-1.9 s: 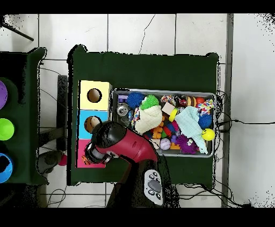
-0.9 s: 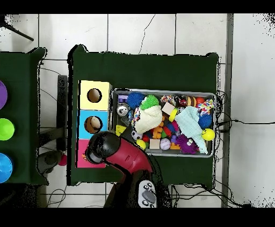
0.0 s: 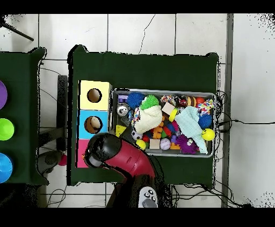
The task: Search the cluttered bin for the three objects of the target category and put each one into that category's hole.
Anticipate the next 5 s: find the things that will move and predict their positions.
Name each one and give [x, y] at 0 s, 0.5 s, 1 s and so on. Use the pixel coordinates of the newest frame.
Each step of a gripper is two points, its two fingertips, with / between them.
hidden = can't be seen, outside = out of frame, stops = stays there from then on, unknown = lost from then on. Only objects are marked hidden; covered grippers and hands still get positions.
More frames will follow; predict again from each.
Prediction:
gripper: [99, 156]/[99, 156] [96, 165]/[96, 165] [97, 157]/[97, 157] [100, 147]/[100, 147] [99, 149]/[99, 149] [98, 151]/[98, 151] [97, 149]/[97, 149] stops

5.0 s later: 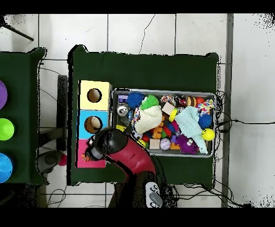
gripper: [97, 148]/[97, 148] [96, 148]/[96, 148] [95, 151]/[95, 151] [94, 156]/[94, 156] [95, 157]/[95, 157] [96, 161]/[96, 161] [97, 165]/[97, 165] [94, 165]/[94, 165] [89, 168]/[89, 168] [91, 168]/[91, 168] [92, 166]/[92, 166]

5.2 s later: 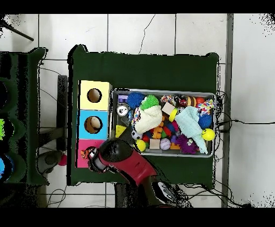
gripper: [94, 163]/[94, 163] [93, 163]/[93, 163] [92, 164]/[92, 164] [93, 163]/[93, 163] [96, 159]/[96, 159] [95, 158]/[95, 158] [95, 155]/[95, 155] [97, 152]/[97, 152] [96, 153]/[96, 153] [89, 164]/[89, 164] [87, 161]/[87, 161]

